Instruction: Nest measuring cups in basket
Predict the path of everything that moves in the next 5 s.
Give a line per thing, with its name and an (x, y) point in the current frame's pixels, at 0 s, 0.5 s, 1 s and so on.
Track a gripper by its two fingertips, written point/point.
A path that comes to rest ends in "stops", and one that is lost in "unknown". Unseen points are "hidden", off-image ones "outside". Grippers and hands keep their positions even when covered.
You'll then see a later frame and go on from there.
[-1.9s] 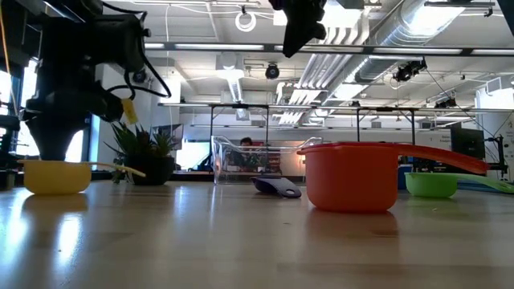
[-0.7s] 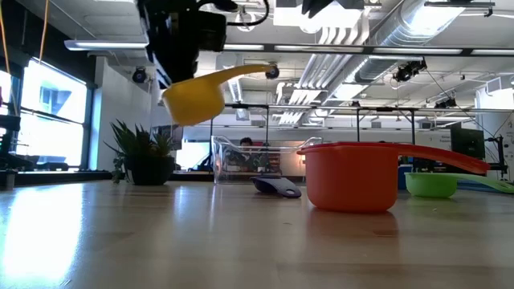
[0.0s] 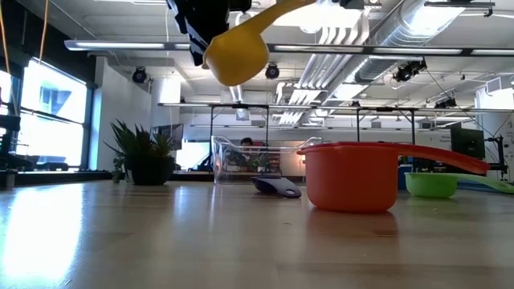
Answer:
yellow measuring cup: (244, 47) (252, 29) (261, 23) (270, 16) (275, 13) (281, 11) (290, 14) (310, 27) (335, 46) (360, 64) (361, 89)
robot's left gripper: (235, 71)/(235, 71) (248, 46)/(248, 46) (260, 24)/(260, 24) (263, 22)/(263, 22) (267, 18)/(267, 18) (271, 14)/(271, 14) (274, 17)/(275, 12) outside (262, 1)/outside (261, 7)/(264, 3) (260, 10)/(264, 5)
robot's right gripper: (337, 2)/(343, 5) outside outside outside outside outside outside (337, 4)/(337, 4) (352, 27)/(352, 27) (376, 54)/(376, 54) (382, 77)/(382, 77)

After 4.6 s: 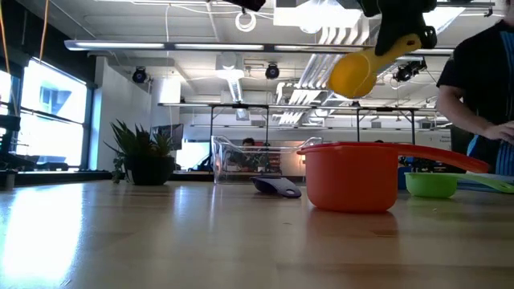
yellow measuring cup: (365, 68) (359, 94) (353, 120) (351, 140) (333, 156) hidden hidden hidden hidden hidden hidden
robot's left gripper: (260, 9)/(264, 4) (260, 10)/(264, 5) (259, 11)/(264, 7) (259, 11)/(264, 7) (259, 11)/(264, 7) (259, 11)/(264, 7) (259, 11)/(264, 7) (260, 11)/(264, 7) (260, 11)/(264, 7) (257, 8)/(261, 4) (219, 11)/(222, 8)
robot's right gripper: (379, 57)/(379, 57) (378, 81)/(378, 81) (362, 105)/(362, 105) (353, 128)/(353, 128) (333, 143)/(333, 143) (338, 154)/(341, 157) (342, 159)/(351, 168) (342, 148)/(351, 158) (358, 160)/(368, 170) (346, 118)/(353, 127) (355, 81)/(359, 89)

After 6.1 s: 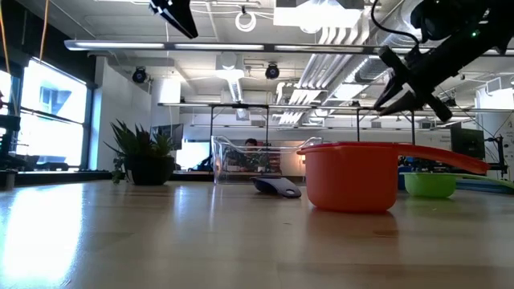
blue measuring cup: (398, 177) (398, 177) (398, 177) (398, 177) (398, 177) (398, 177) (394, 175) (392, 167) (391, 153) (392, 130) (385, 84)
robot's right gripper: (373, 111)/(378, 116) (376, 109)/(381, 112) (393, 138)/(400, 139) (401, 156)/(408, 156) (402, 170)/(410, 169) (405, 171)/(406, 171) (405, 169)/(405, 169) (399, 149)/(399, 149) (397, 144)/(397, 144) (388, 122)/(388, 122) (376, 100)/(376, 100)

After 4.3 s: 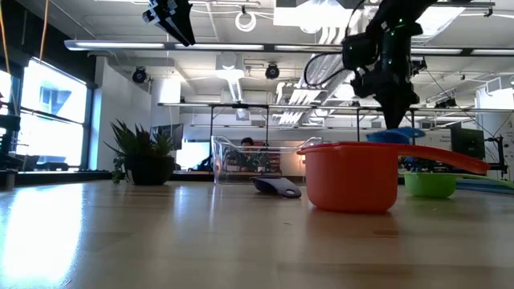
blue measuring cup: (391, 141) (390, 102) (376, 47) (361, 27) (349, 18) (361, 59) (370, 105) (376, 126) (376, 147) (374, 165) (374, 165)
robot's left gripper: (189, 44)/(194, 44) (194, 43)/(198, 39) (185, 32)/(188, 24) (176, 10)/outside stops
robot's right gripper: (391, 133)/(391, 133) (383, 109)/(383, 109) (353, 63)/(353, 63) (337, 35)/(337, 35) (326, 35)/(326, 35) (329, 71)/(329, 71) (330, 112)/(330, 112) (339, 121)/(339, 121) (340, 119)/(337, 122) (340, 110)/(337, 115) (340, 98)/(340, 101)

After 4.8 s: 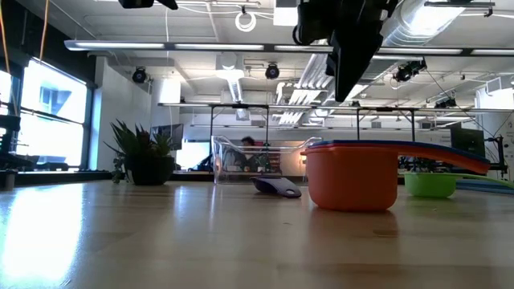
yellow measuring cup: hidden hidden hidden hidden hidden hidden hidden hidden (342, 128) (320, 55) (353, 39)
blue measuring cup: (374, 165) (374, 165) (374, 165) (374, 165) (374, 165) (374, 165) (380, 165) (385, 165) stops
red measuring cup: (371, 174) (371, 174) (371, 174) (371, 174) (371, 174) (371, 174) (376, 175) (381, 175) stops
robot's right gripper: (342, 99)/(340, 103) (337, 115)/(338, 118) (349, 137)/(353, 140) (355, 138)/(360, 140) (357, 150)/(368, 152) (360, 175)/(371, 175) (362, 184)/(363, 183) (356, 170)/(357, 170) (348, 132)/(348, 132) (315, 69)/(315, 69) (319, 43)/(319, 43)

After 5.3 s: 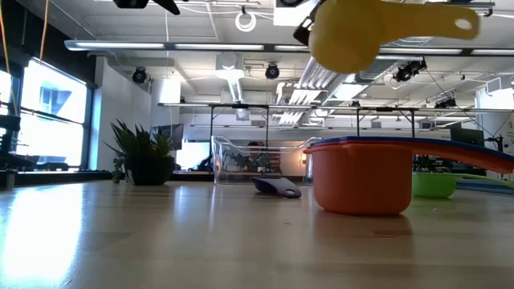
yellow measuring cup: (373, 30) (377, 92) (385, 118) (383, 140) (382, 158) stops
robot's left gripper: (179, 14)/(186, 4) (184, 26)/(191, 17) (186, 35)/(194, 26) (186, 35)/(194, 26) (186, 35)/(194, 26) (183, 29)/(188, 18) (183, 27)/(184, 16) stops
robot's right gripper: (327, 58)/(327, 58) (327, 111)/(327, 111) (336, 134)/(335, 134) (338, 133)/(330, 135) (371, 139)/(365, 141) (399, 135)/(397, 137) (413, 141)/(414, 142) (420, 149)/(423, 149) (423, 142)/(427, 141) (392, 103)/(396, 103) (395, 101)/(398, 100)

